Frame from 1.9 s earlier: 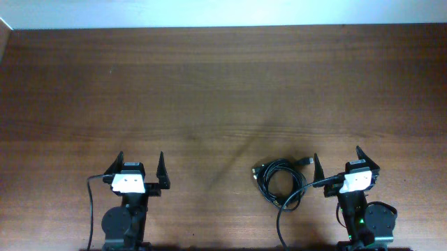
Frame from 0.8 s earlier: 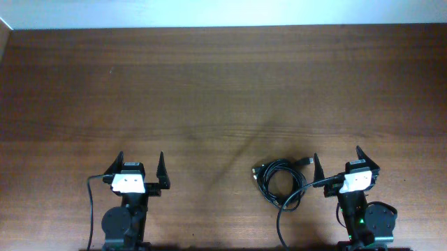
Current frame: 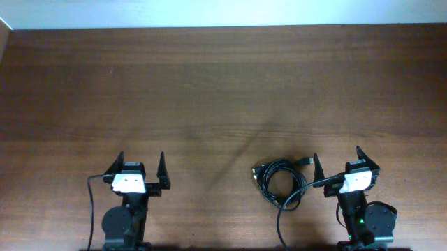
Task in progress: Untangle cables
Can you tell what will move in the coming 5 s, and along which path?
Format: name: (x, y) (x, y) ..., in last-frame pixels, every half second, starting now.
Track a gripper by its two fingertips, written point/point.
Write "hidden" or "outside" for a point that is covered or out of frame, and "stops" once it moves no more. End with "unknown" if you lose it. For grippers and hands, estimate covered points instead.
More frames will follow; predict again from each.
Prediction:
robot's left gripper: (124, 152)/(162, 153) (127, 151)/(164, 154) (128, 158)/(165, 161) (135, 150)/(171, 156) (150, 138)/(183, 148) (211, 147)/(234, 169) (252, 160)/(270, 187) (259, 167)/(277, 194) (262, 171)/(278, 199) (254, 155)/(274, 180) (256, 158)/(271, 176)

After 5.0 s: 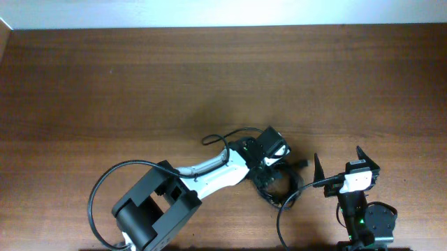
black cable bundle: (279, 182) (279, 162) (275, 149) (267, 143) (257, 141) (255, 140) (255, 140) (255, 140) (255, 140) (255, 140) (260, 148)
robot's left gripper: (256, 158)/(271, 176) (262, 153)/(263, 153) (259, 128)/(259, 129) (229, 128)/(230, 128) (226, 127)/(227, 128) (226, 127)/(227, 128) (226, 127)/(227, 128) (226, 127)/(227, 128) (226, 127)/(227, 128) (225, 129)/(226, 130) (222, 122)/(223, 122)
robot's right gripper: (317, 153)/(355, 147) (317, 153)/(355, 147) (299, 162)/(334, 144) (305, 157)/(333, 150) stops

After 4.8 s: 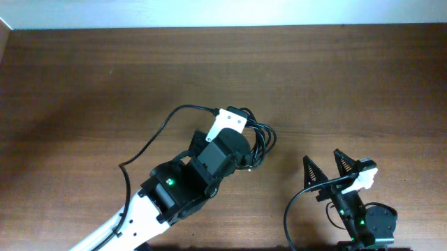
black cable bundle: (254, 139) (273, 166) (285, 166) (282, 155) (281, 142) (267, 142) (281, 157) (289, 167) (285, 155) (275, 135) (282, 146)
robot's left gripper: (224, 129)/(225, 129) (254, 133)/(255, 134) (267, 142)/(267, 143) (275, 142)/(276, 143) (248, 119)/(250, 121) (251, 126)/(253, 127) (273, 137)/(275, 139) (278, 142)/(279, 144) (267, 135)/(268, 137) (248, 122)/(250, 122) (260, 131)/(262, 132)
robot's right gripper: (306, 156)/(334, 150) (310, 170)/(345, 158) (295, 183)/(313, 166) (310, 172)/(310, 172) (318, 166)/(318, 166) (309, 171)/(327, 166) (306, 175)/(316, 169) (308, 174)/(311, 172) (309, 173)/(309, 173) (313, 167)/(328, 165) (311, 167)/(331, 165)

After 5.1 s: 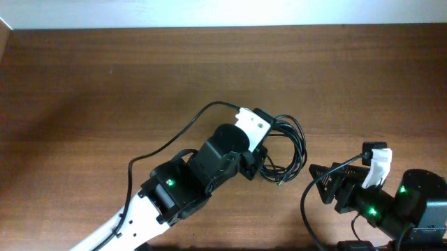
black cable bundle: (284, 149) (292, 174) (285, 185) (289, 189) (291, 200) (293, 201) (296, 182) (298, 159) (305, 164) (311, 167) (312, 166)
robot's left gripper: (263, 133)/(264, 134) (282, 150)/(283, 152) (282, 165)/(283, 168) (276, 161)/(277, 163) (284, 178)/(284, 180) (291, 193)/(291, 196) (259, 148)/(260, 150) (281, 140)/(283, 142) (298, 149)/(299, 151) (264, 137)/(291, 168) (259, 140)/(286, 167)
robot's right gripper: (311, 167)/(331, 165) (311, 167)/(330, 165) (327, 167)/(350, 171) (304, 176)/(327, 167) (302, 177)/(324, 167) (314, 172)/(341, 168) (315, 169)/(343, 167) (303, 173)/(324, 165) (308, 171)/(315, 167) (316, 167)/(316, 167) (312, 167)/(313, 167)

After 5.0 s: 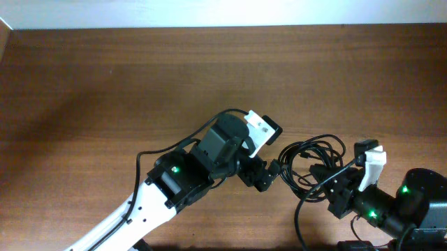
black cable bundle: (312, 166) (294, 172) (296, 166) (297, 168) (298, 169) (300, 169) (280, 156) (282, 162) (277, 146) (273, 129) (286, 146)
robot's left gripper: (259, 140)/(286, 167) (229, 131)/(262, 151) (191, 126)/(227, 134) (246, 148)/(262, 169) (274, 158)/(287, 193) (286, 168)/(286, 168) (258, 145)/(259, 146) (267, 159)/(267, 159) (279, 153)/(279, 153) (250, 123)/(250, 123) (265, 140)/(265, 140)
robot's right gripper: (312, 167)/(313, 167) (302, 172)/(302, 172) (304, 171)/(304, 171) (307, 169)/(307, 169) (303, 170)/(303, 170) (303, 172)/(304, 171) (313, 187)/(328, 186) (299, 175)/(310, 166) (304, 169)/(304, 169) (305, 169)/(305, 169) (299, 172)/(319, 159)

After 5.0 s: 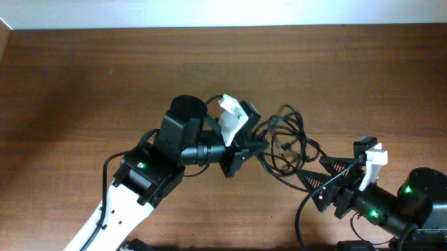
black cable bundle: (286, 146) (301, 156) (262, 141) (240, 151) (249, 172) (263, 174) (275, 175) (265, 166) (244, 152) (225, 147) (225, 183)
robot's left gripper: (265, 140)/(265, 140) (284, 178)/(284, 178) (257, 154)/(257, 154) (222, 158)/(222, 158) (226, 179)/(226, 179) (232, 162)/(232, 162) (254, 175)/(254, 175) (243, 154)/(243, 154) (200, 141)/(200, 141) (211, 137)/(211, 137) (232, 148)/(234, 151)
robot's right gripper: (299, 172)/(319, 159) (306, 164)/(329, 156) (322, 166)/(353, 173) (308, 163)/(339, 156) (291, 196)/(298, 174) (295, 182)/(300, 171) (297, 178)/(297, 178) (300, 169)/(300, 169) (300, 167)/(300, 167) (295, 181)/(303, 161) (294, 179)/(305, 160)

